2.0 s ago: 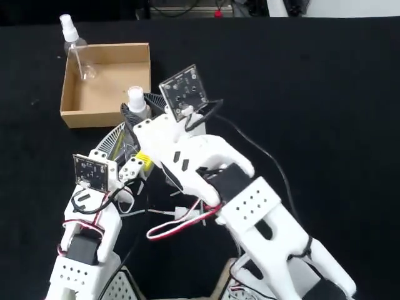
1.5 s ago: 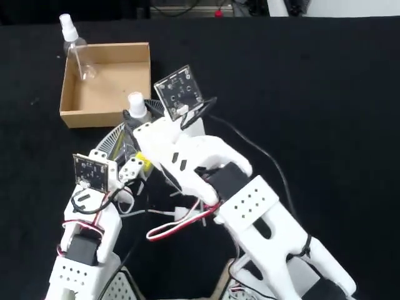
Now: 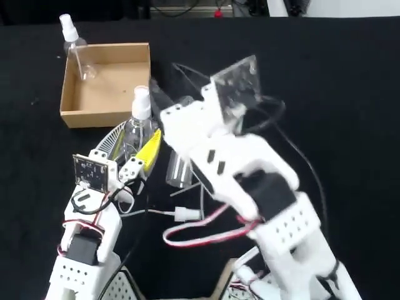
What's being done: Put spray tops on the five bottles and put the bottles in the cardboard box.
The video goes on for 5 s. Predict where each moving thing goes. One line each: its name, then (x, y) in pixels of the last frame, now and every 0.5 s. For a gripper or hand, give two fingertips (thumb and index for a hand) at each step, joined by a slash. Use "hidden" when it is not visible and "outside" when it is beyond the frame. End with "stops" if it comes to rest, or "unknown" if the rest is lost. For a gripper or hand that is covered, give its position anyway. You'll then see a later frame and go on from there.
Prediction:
clear plastic bottle: (135, 138) (135, 138) (132, 141) (132, 141) (132, 141) (133, 141) (133, 140) (134, 140) (135, 139) (122, 130) (105, 116)
white spray top: (141, 108) (140, 109) (130, 116) (131, 115) (132, 114) (133, 113) (133, 112) (134, 112) (135, 112) (115, 105) (88, 92)
left gripper: (127, 121)/(160, 129) (127, 121)/(160, 129) (126, 121)/(159, 128) (126, 121)/(159, 128) (126, 121)/(159, 128) (126, 121)/(160, 128) (127, 121)/(160, 128) (127, 121)/(160, 128) (127, 121)/(160, 128) (109, 113)/(143, 115) (86, 102)/(123, 99)
right gripper: (151, 79)/(173, 64) (137, 66)/(154, 56) (135, 88)/(152, 78) (130, 80)/(147, 70) (123, 79)/(141, 68) (125, 83)/(142, 72) (132, 86)/(149, 75) (153, 94)/(171, 85) (196, 109)/(215, 104) (208, 128)/(227, 125) (205, 140)/(222, 135)

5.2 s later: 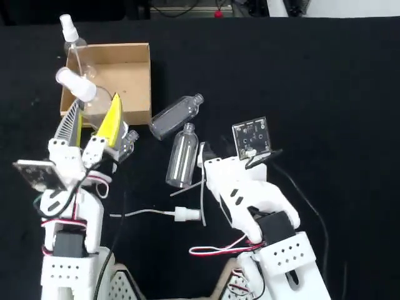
clear plastic bottle: (99, 111) (99, 98) (99, 85) (101, 70) (107, 60) (109, 59) (106, 58) stops
white spray top: (79, 87) (82, 72) (85, 57) (88, 41) (94, 31) (98, 31) (96, 30) (93, 30) (93, 30) (95, 31) (96, 33)
left gripper: (79, 97)/(116, 93) (80, 85)/(116, 80) (81, 73)/(116, 67) (85, 57)/(117, 52) (92, 45)/(121, 41) (95, 44)/(123, 41) (92, 42)/(120, 39) (89, 40)/(116, 37) (89, 40)/(116, 37) (90, 41)/(117, 37) (91, 43)/(118, 39)
hand on the left: outside outside outside outside outside (76, 287)/(71, 266) (79, 288)/(70, 261) (81, 290)/(69, 255) (82, 286)/(68, 247) (81, 277)/(69, 238) (81, 273)/(68, 235)

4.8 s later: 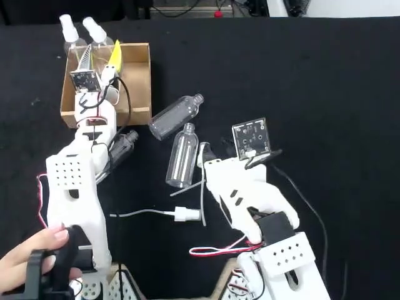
left gripper: (91, 44)/(118, 40) (91, 41)/(118, 37) (92, 43)/(118, 39) (93, 43)/(119, 39) (93, 43)/(120, 40) (93, 43)/(122, 41) (94, 43)/(124, 41) (94, 43)/(125, 41) (96, 46)/(126, 44) stops
hand on the left: (81, 272)/(68, 234) (81, 275)/(68, 236) (79, 275)/(66, 234) (79, 276)/(66, 236) (81, 277)/(69, 237) (83, 279)/(73, 238) (86, 281)/(76, 239) (86, 283)/(78, 240) (82, 279)/(75, 239) (78, 281)/(70, 241) (73, 286)/(65, 247)

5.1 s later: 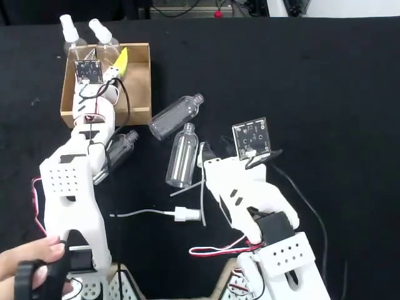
left gripper: (95, 48)/(126, 47) (94, 51)/(126, 50) (90, 57)/(124, 57) (87, 79)/(123, 78) (84, 94)/(123, 92) (84, 114)/(122, 113) (82, 139)/(121, 137) (79, 147)/(115, 147) (85, 147)/(116, 151) (97, 141)/(122, 152) (104, 138)/(126, 153)
hand on the left: (72, 287)/(64, 248) (64, 297)/(64, 275) outside outside outside outside outside outside outside outside outside

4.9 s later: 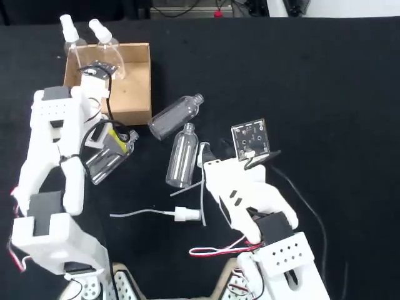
clear plastic bottle: (111, 157) (109, 157) (107, 157) (94, 169) (95, 178) (112, 179) (119, 184) (119, 185) (117, 186) (115, 184) (111, 184)
left gripper: (104, 137)/(126, 153) (106, 139)/(128, 153) (109, 140)/(130, 153) (98, 151)/(120, 164) (99, 162)/(119, 175) (115, 164)/(136, 176) (121, 164)/(147, 177) (119, 165)/(146, 181) (116, 170)/(146, 184) (114, 166)/(145, 180) (111, 169)/(140, 182)

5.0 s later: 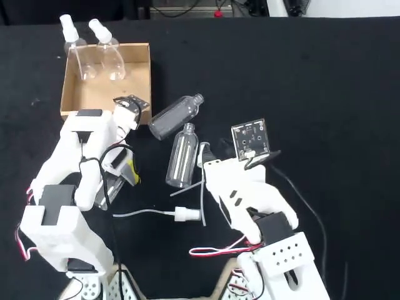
white spray top: (166, 214) (166, 214) (166, 214) (166, 214) (166, 214) (166, 214) (167, 217) (167, 221) (167, 226) stops
white spray top: (216, 174) (216, 174) (216, 174) (216, 174) (216, 174) (216, 174) (224, 168) (236, 159) (248, 149) (253, 154) (255, 163)
left gripper: (111, 169)/(140, 182) (112, 168)/(135, 179) (115, 168)/(138, 176) (117, 168)/(142, 174) (117, 168)/(142, 173) (117, 168)/(142, 173) (116, 168)/(141, 173) (115, 167)/(140, 172) (115, 167)/(140, 172) (112, 166)/(137, 171) (109, 166)/(134, 169)
right gripper: (205, 144)/(221, 139) (205, 144)/(221, 139) (204, 142)/(220, 139) (202, 141)/(220, 140) (202, 147)/(222, 149) (215, 153)/(232, 161) (228, 149)/(243, 158) (236, 137)/(251, 142) (243, 125)/(258, 126) (245, 131)/(261, 130) (245, 141)/(261, 139)

